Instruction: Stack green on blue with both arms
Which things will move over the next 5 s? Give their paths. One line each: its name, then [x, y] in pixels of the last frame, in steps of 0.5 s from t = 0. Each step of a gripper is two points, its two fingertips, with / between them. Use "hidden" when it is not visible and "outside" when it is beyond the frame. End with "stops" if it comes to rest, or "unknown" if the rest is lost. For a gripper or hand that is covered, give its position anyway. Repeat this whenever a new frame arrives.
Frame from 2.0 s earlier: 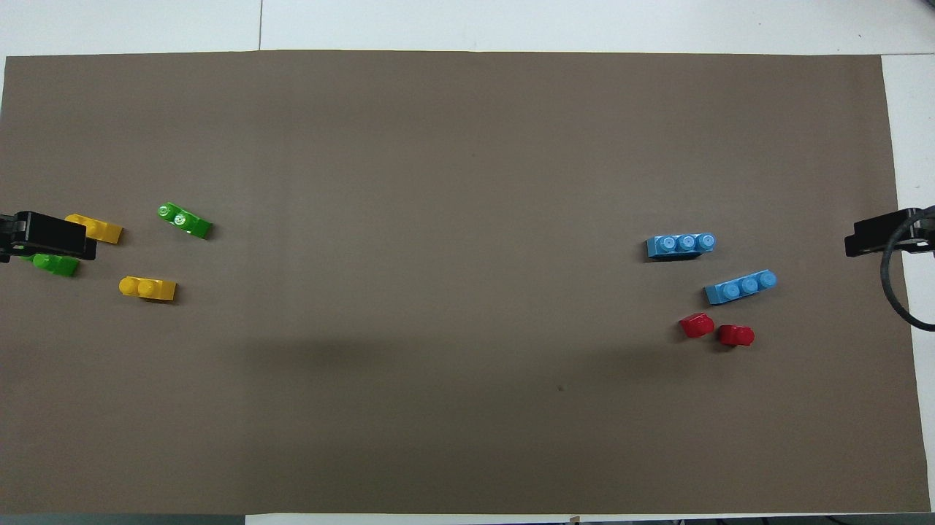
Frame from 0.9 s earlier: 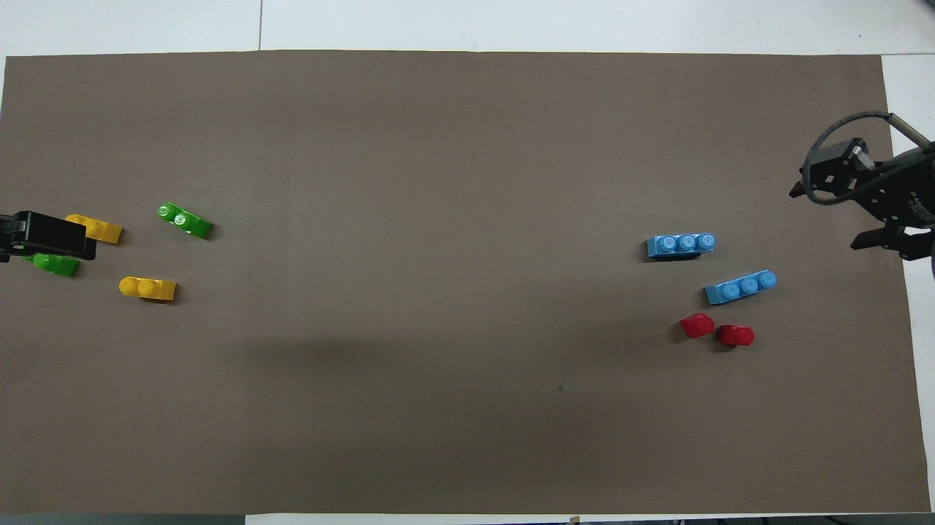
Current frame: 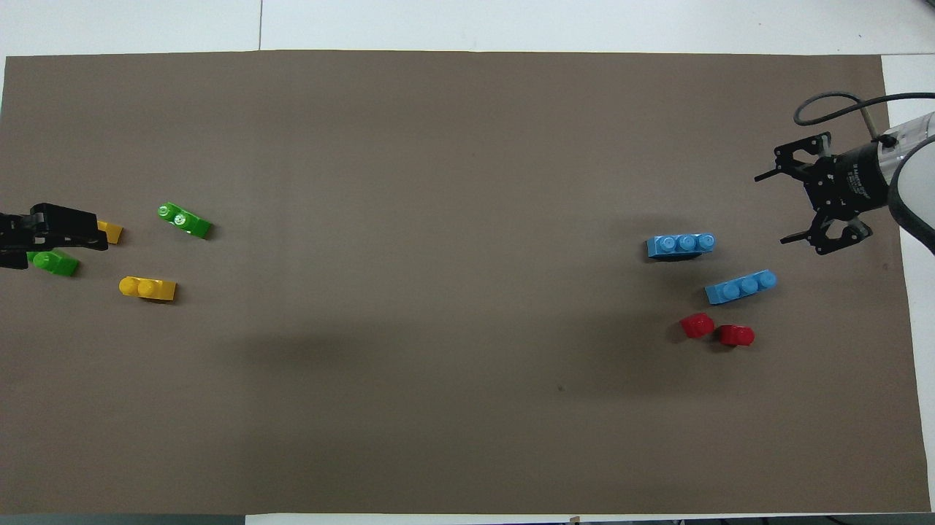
blue brick: [681, 245] [681, 245] [681, 245] [681, 245] [681, 245] [681, 245] [673, 222] [575, 189] [448, 221] [408, 276] [419, 283]
green brick: [184, 220] [184, 220] [184, 220] [184, 220] [184, 220] [184, 220] [184, 220] [184, 220] [184, 219] [185, 212] [244, 216]
robot's left gripper: [104, 239]/[31, 261] [127, 222]/[70, 263] [156, 214]/[114, 261] [161, 198]/[128, 247] [153, 181]/[127, 230] [167, 178]/[143, 225] [180, 187]/[157, 232] [183, 195]/[163, 232] [180, 205]/[171, 221] [177, 195]/[170, 212] [229, 203]/[227, 224]
robot's right gripper: [771, 240]/[749, 184] [738, 246]/[728, 189] [724, 253]/[714, 201] [710, 262]/[701, 210] [706, 266]/[698, 216] [695, 257]/[691, 226] [702, 221]/[699, 201] [588, 197]/[585, 174] [456, 239]/[455, 217] [424, 288]/[423, 268] [433, 292]/[433, 273]

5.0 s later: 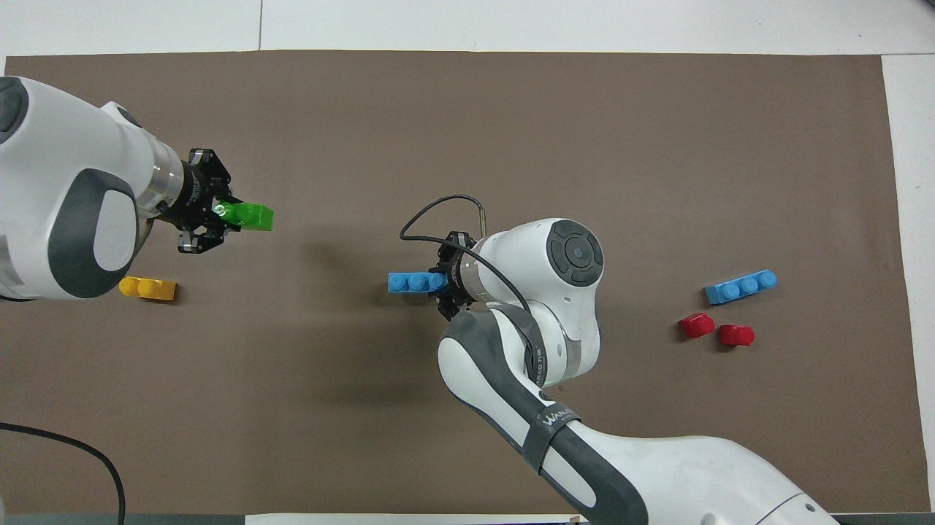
green brick: [244, 216] [290, 228] [381, 262] [403, 279] [412, 284] stops
robot's left gripper: [229, 203]/[227, 224] [320, 229]/[322, 249] [382, 263]/[385, 283] [401, 278]/[404, 298] [400, 274]/[402, 294] [404, 274]/[406, 293] [387, 254]/[392, 297] [328, 218]/[332, 274] [271, 205]/[259, 261] [218, 201]/[183, 251] [154, 203]/[96, 240]
robot's right gripper: [433, 292]/[433, 273] [441, 294]/[441, 275] [440, 295]/[440, 277] [442, 295]/[442, 277] [442, 295]/[442, 277] [442, 295]/[442, 277] [443, 299]/[443, 271] [491, 283]/[492, 229] [631, 263]/[608, 208] [758, 249]/[700, 215] [864, 260]/[785, 250]

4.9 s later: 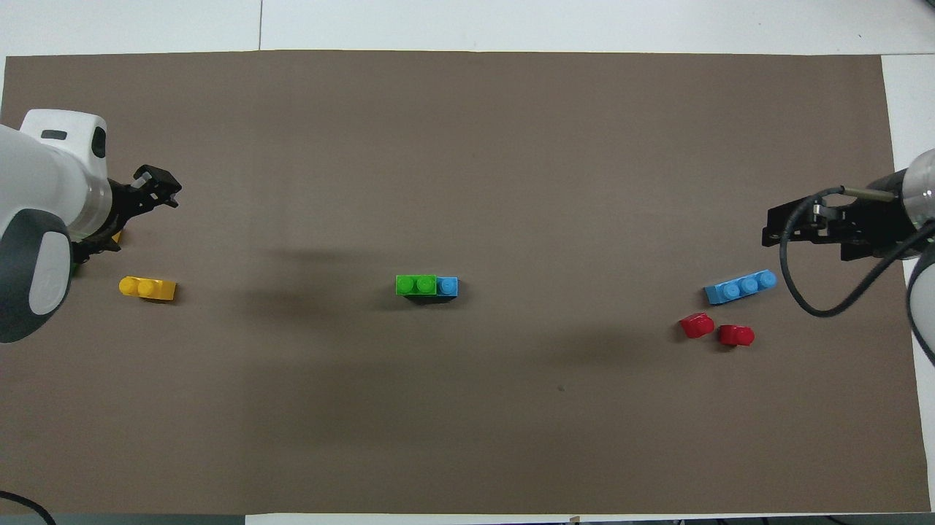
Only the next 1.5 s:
robot's left gripper: [171, 200]/[119, 242] [130, 220]/[57, 243] [104, 250]/[25, 265] [92, 255]/[11, 267]
robot's right gripper: [840, 251]/[765, 238] [909, 276]/[824, 265] [920, 266]/[832, 255] [924, 261]/[838, 249]

